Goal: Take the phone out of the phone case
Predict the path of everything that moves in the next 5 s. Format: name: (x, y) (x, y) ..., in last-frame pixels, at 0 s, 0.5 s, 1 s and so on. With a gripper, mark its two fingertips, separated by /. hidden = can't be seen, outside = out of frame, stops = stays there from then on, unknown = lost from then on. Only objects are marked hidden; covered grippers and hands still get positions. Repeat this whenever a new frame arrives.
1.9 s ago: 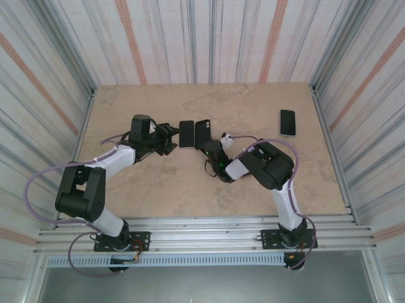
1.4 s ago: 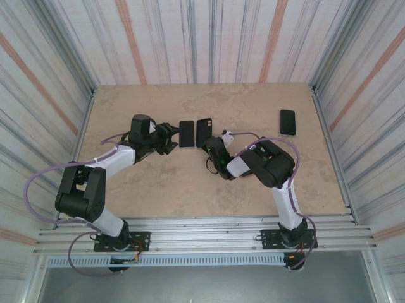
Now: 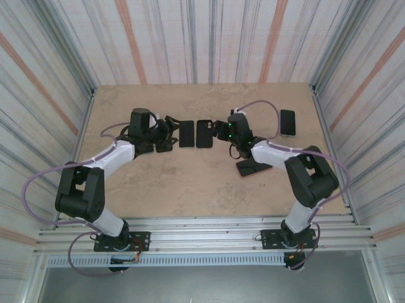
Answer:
black-screened phone: (254, 165) (254, 165) (254, 165) (254, 165) (254, 165) (254, 166) (254, 166) (250, 164) (245, 161) (236, 153) (230, 148)
pink phone case: (254, 165) (254, 165) (254, 165) (254, 165) (254, 165) (254, 166) (254, 167) (250, 164) (245, 162) (236, 154) (230, 149)
robot's left gripper: (177, 139)/(183, 124) (184, 142)/(192, 127) (184, 141)/(193, 126) (184, 142)/(192, 127) (180, 143)/(188, 128) (178, 144)/(186, 130) (178, 146)/(186, 132) (178, 146)/(185, 132) (179, 147)/(187, 133) (200, 145)/(211, 138) (215, 142)/(223, 138)
robot's right gripper: (214, 124)/(230, 129) (235, 142)/(252, 133) (252, 171)/(257, 151) (259, 173)/(257, 154) (256, 174)/(253, 154) (256, 176)/(252, 157) (256, 176)/(253, 160) (253, 176)/(253, 161) (243, 170)/(248, 157) (231, 157)/(241, 149) (224, 153)/(234, 146)

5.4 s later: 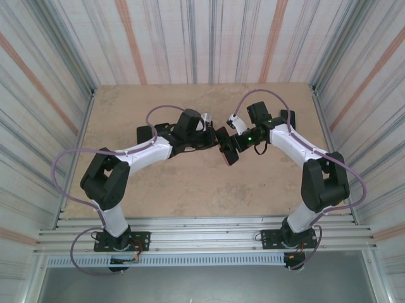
black-screened phone: (227, 146) (225, 141) (224, 129) (224, 119) (225, 111) (226, 106) (223, 104) (221, 101) (220, 102) (218, 99) (216, 96)
pink phone case: (227, 146) (225, 141) (224, 130) (224, 119) (225, 112) (226, 107) (223, 104) (221, 102) (220, 102) (218, 99) (216, 97)
robot's left gripper: (221, 140)/(223, 139) (221, 138)/(223, 137) (217, 123)/(218, 122) (218, 112)/(219, 111) (219, 104)/(220, 103) (217, 100)/(218, 94) (215, 99)/(216, 94) (217, 96)/(218, 92) (217, 96)/(218, 95) (214, 93)/(214, 92) (212, 91)/(212, 90)
robot's right gripper: (221, 150)/(231, 144) (219, 146)/(231, 141) (229, 134)/(238, 137) (233, 122)/(234, 126) (236, 116)/(235, 118) (236, 112)/(236, 113) (233, 110)/(233, 111) (231, 107)/(230, 109) (230, 107)/(229, 111) (225, 111)/(224, 114) (223, 112)/(223, 115)

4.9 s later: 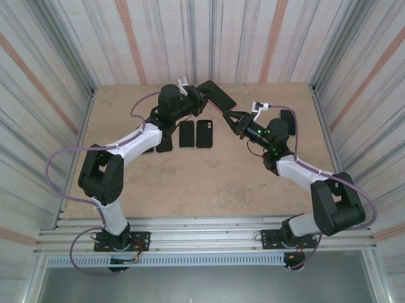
black-screened phone: (216, 97) (216, 96) (218, 96) (216, 95) (212, 93) (208, 94) (204, 102) (202, 106) stops
pink phone case: (216, 97) (216, 97) (218, 96) (216, 95) (212, 94) (208, 95) (204, 102) (202, 106) stops
robot's left gripper: (212, 91)/(212, 90) (212, 91)/(212, 90) (213, 90)/(213, 88) (214, 91)/(214, 89) (213, 83)/(213, 81) (207, 86)/(207, 86) (205, 95)/(205, 96) (204, 97)/(204, 98) stops
robot's right gripper: (224, 112)/(224, 114) (222, 113)/(222, 115) (221, 112)/(221, 113) (222, 116)/(223, 117) (228, 118)/(231, 120) (226, 123)/(229, 117) (214, 134)/(215, 128) (209, 133)/(209, 130) stops

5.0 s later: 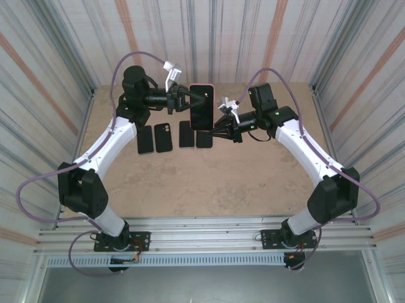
black-screened phone: (201, 107) (201, 108) (202, 107) (202, 105) (203, 105) (203, 98) (202, 99) (204, 100) (208, 98) stops
pink phone case: (201, 107) (201, 108) (202, 107) (202, 105) (203, 105) (203, 98) (202, 100) (205, 102) (208, 100) stops
robot's left gripper: (204, 99)/(203, 100) (203, 100)/(203, 101) (204, 100)/(204, 101) (204, 97)/(204, 98) (205, 96)/(205, 96) (203, 89)/(203, 89) (201, 91)/(201, 90) (200, 98)/(202, 90) (199, 111)/(202, 100) (205, 119)/(206, 108) (207, 114)/(208, 104)
robot's right gripper: (208, 134)/(208, 132) (208, 134)/(208, 131) (210, 129)/(210, 126) (209, 125)/(209, 122) (209, 121)/(210, 116) (207, 112)/(208, 112) (207, 110)/(207, 111) (209, 111)/(209, 112) (211, 108)/(211, 109) stops

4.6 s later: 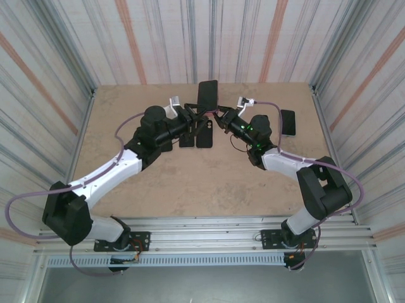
black-screened phone: (208, 97) (206, 98) (209, 96) (211, 95) (211, 100) (212, 105) (214, 110) (221, 116) (227, 122) (229, 125) (230, 127)
pink phone case: (208, 99) (208, 100) (209, 98) (211, 97) (223, 101) (236, 104) (248, 109) (255, 117) (259, 123) (259, 126) (259, 128)
robot's left gripper: (207, 117)/(208, 107) (207, 114)/(207, 104) (208, 112)/(208, 105) (209, 105)/(209, 103) (213, 106)/(213, 104) (208, 107)/(208, 106) (213, 123)/(214, 121) (222, 129)/(222, 128) (229, 129)/(229, 128) (229, 131)/(230, 130) (232, 132)/(232, 130)
robot's right gripper: (210, 106)/(210, 107) (209, 107)/(209, 108) (209, 107)/(209, 107) (211, 106)/(211, 107) (216, 110)/(216, 111) (225, 118)/(226, 119) (251, 117)/(252, 118) (258, 128)/(259, 128) (260, 132)/(261, 132) (260, 134)/(260, 135) (259, 136)/(260, 137)

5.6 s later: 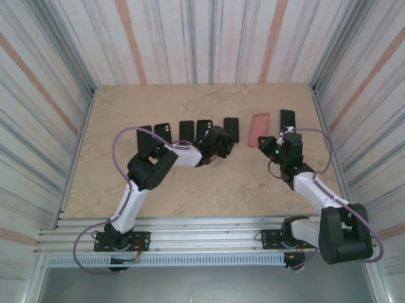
pink phone case: (258, 130) (257, 133) (252, 133) (248, 129) stops
robot's left gripper: (232, 144)/(234, 136) (232, 147)/(235, 135) (229, 146)/(232, 132) (217, 136)/(220, 121) (216, 139)/(220, 124) (217, 139)/(220, 124) (219, 139)/(222, 124) (219, 139)/(222, 124) (221, 134)/(225, 117) (223, 136)/(227, 120) (224, 137)/(228, 121)
robot's right gripper: (259, 138)/(260, 139) (258, 141)/(259, 142) (253, 139)/(254, 140) (250, 135)/(251, 136) (248, 135)/(250, 136) (250, 135)/(255, 139) (251, 127)/(258, 131) (256, 124)/(265, 129) (281, 112)/(297, 117) (282, 121)/(299, 125) (280, 119)/(297, 120)

